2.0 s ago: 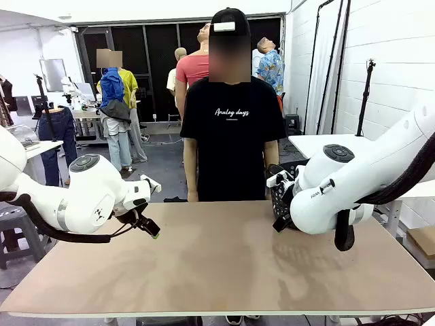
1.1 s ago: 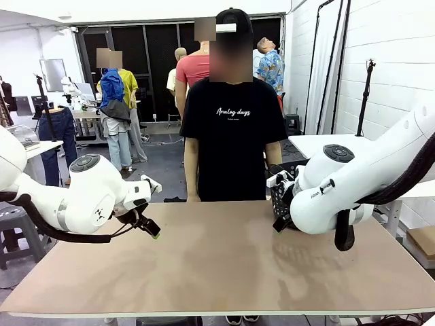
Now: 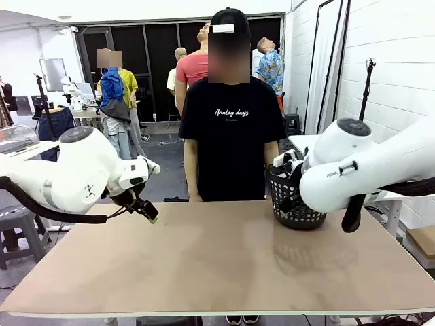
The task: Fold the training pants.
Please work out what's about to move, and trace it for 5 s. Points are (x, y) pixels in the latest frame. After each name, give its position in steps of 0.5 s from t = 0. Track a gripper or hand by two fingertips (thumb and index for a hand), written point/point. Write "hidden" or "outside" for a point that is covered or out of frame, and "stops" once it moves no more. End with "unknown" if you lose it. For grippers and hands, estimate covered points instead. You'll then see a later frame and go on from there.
gray training pants: (302, 200) (302, 200) (302, 200) (302, 200) (302, 201) (303, 195) (295, 171) (252, 97) (227, 70) (228, 114) (229, 157)
hand on the left: (203, 208)/(199, 217) (205, 207)/(201, 217) (214, 204)/(210, 214) (267, 142)/(270, 147) (293, 175)/(292, 182) (307, 182)/(303, 190) (300, 157)/(295, 165) (242, 74)/(239, 75) (207, 41)/(204, 41) (205, 85)/(199, 89) (203, 128)/(195, 136)
hand on the right: (267, 203)/(271, 214) (269, 203)/(272, 214) (275, 200)/(278, 211) (281, 192)/(285, 202) (278, 188)/(281, 197) (278, 186)/(282, 195) (281, 185)/(284, 194) (285, 183)/(289, 192) (282, 173)/(284, 182) (266, 150)/(265, 158) (250, 128)/(246, 134)
robot's left gripper: (154, 221)/(134, 211) (150, 201)/(129, 189) (150, 190)/(130, 179) stops
robot's right gripper: (304, 199)/(284, 212) (309, 181)/(289, 194) (307, 168)/(288, 182) stops

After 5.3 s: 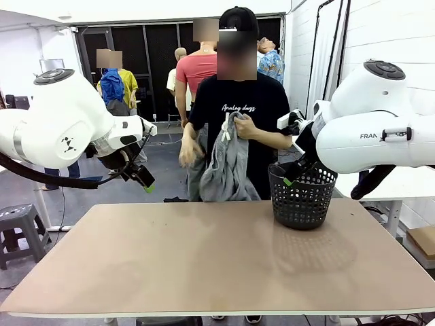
gray training pants: (229, 183) (234, 201) (233, 215) (224, 209) (217, 189) (218, 170) (217, 167) (213, 151) (220, 154) (223, 164) (225, 166)
hand on the left: (203, 154)/(192, 165) (200, 154)/(201, 162) (204, 158)/(204, 167) (191, 152)/(192, 160) (181, 128)/(182, 136) (180, 103)/(183, 110) (176, 93)/(175, 100) (166, 64)/(161, 71) (175, 64)/(178, 71) (187, 75)/(192, 81) (209, 86)/(213, 94)
hand on the right: (241, 114)/(235, 120) (250, 124)/(244, 131) (264, 156)/(262, 162) (259, 153)/(255, 161) (254, 127)/(249, 136) (257, 102)/(251, 110) (253, 91)/(247, 101) (248, 58)/(240, 73) (244, 64)/(234, 81) (239, 80)/(231, 96) (227, 83)/(223, 104)

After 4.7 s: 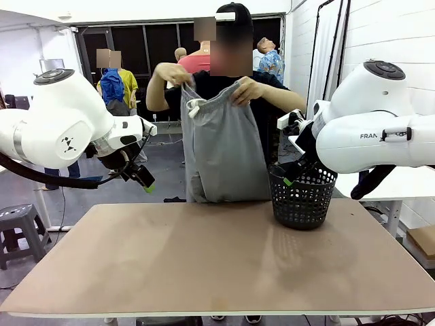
gray training pants: (224, 165) (226, 166) (231, 165) (232, 167) (226, 168) (220, 170) (217, 160) (214, 158) (217, 159) (218, 162) (218, 171)
hand on the left: (188, 77)/(192, 84) (216, 90)/(218, 99) (216, 96)/(212, 105) (209, 100)/(215, 104) (213, 98)/(218, 103) (216, 96)/(221, 103) (220, 79)/(222, 88) (216, 71)/(214, 82) (223, 76)/(216, 86) (230, 78)/(220, 95) (206, 104)/(204, 115)
hand on the right: (239, 81)/(231, 98) (226, 84)/(221, 105) (235, 89)/(226, 101) (234, 90)/(226, 103) (231, 94)/(223, 106) (227, 98)/(220, 110) (243, 120)/(241, 127) (245, 169)/(244, 178) (250, 175)/(256, 194) (238, 102)/(228, 113) (232, 107)/(220, 117)

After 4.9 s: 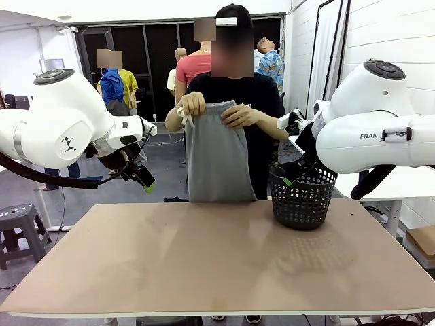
gray training pants: (219, 170) (215, 173) (211, 166) (209, 164) (215, 163) (219, 160) (221, 164) (222, 170) (223, 174) (222, 178) (222, 180)
hand on the left: (203, 103)/(203, 113) (217, 107)/(209, 122) (211, 97)/(212, 108) (211, 95)/(212, 107) (230, 87)/(221, 105) (231, 84)/(226, 103) (241, 89)/(231, 112) (246, 100)/(234, 122) (246, 109)/(234, 131) (244, 116)/(232, 138) (244, 120)/(233, 141)
hand on the right: (233, 107)/(222, 116) (228, 111)/(215, 122) (229, 105)/(228, 117) (262, 169)/(266, 179) (275, 175)/(279, 185) stops
robot's left gripper: (150, 190)/(129, 179) (150, 190)/(129, 179) (150, 190)/(129, 179) (150, 190)/(129, 179) (150, 190)/(129, 179) (150, 190)/(129, 179) (150, 190)/(129, 179) (150, 190)/(129, 179) (150, 190)/(129, 179) (147, 189)/(133, 171) (139, 200)/(138, 178)
robot's right gripper: (307, 168)/(288, 182) (307, 168)/(288, 182) (307, 168)/(288, 182) (307, 168)/(288, 182) (307, 168)/(288, 182) (307, 168)/(288, 182) (307, 168)/(288, 182) (307, 168)/(288, 182) (307, 168)/(288, 182) (305, 165)/(293, 184) (302, 167)/(298, 190)

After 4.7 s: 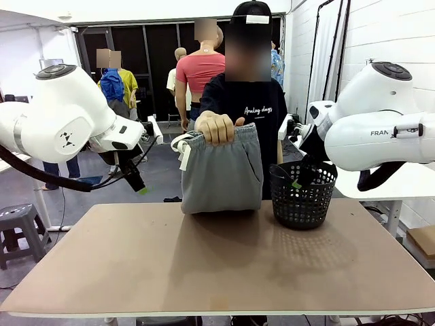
hand on the left: (243, 119)/(232, 141) (244, 121)/(233, 142) (246, 121)/(235, 143) (247, 121)/(236, 143) (248, 121)/(237, 142) (249, 122)/(237, 142) (251, 121)/(240, 141) stops
robot's left gripper: (145, 192)/(136, 171) (138, 204)/(141, 183) (138, 204)/(141, 182) (139, 205)/(144, 183) (145, 210)/(154, 190) (159, 200)/(167, 178) (169, 196)/(174, 173) (181, 192)/(183, 171) (192, 188)/(192, 168) (196, 189)/(198, 169) (200, 182)/(200, 163)
robot's right gripper: (304, 164)/(296, 185) (301, 171)/(300, 194) (301, 171)/(300, 194) (300, 176)/(299, 198) (295, 184)/(295, 205) (286, 177)/(285, 198) (276, 177)/(273, 196) (268, 176)/(267, 195) (258, 172)/(257, 191) (255, 165)/(254, 185) (253, 159)/(254, 178)

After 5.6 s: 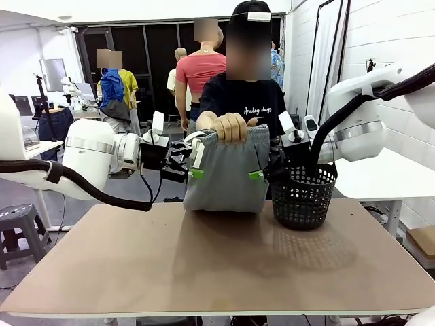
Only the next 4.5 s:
hand on the left: (256, 120)/(244, 141) (256, 120)/(243, 142) (254, 120)/(242, 142) (254, 119)/(240, 143) (255, 118)/(242, 143) (254, 120)/(241, 143) (252, 116)/(241, 138) (235, 110)/(230, 129) (205, 166)/(201, 177) (200, 194)/(195, 204)
robot's left gripper: (204, 174)/(206, 155) (207, 174)/(209, 156) (211, 175)/(213, 158) (214, 170)/(215, 161) (216, 165)/(216, 164) stops
robot's right gripper: (246, 156)/(249, 175) (244, 154)/(248, 173) (240, 156)/(244, 174) (236, 160)/(239, 169) (240, 160)/(240, 161) stops

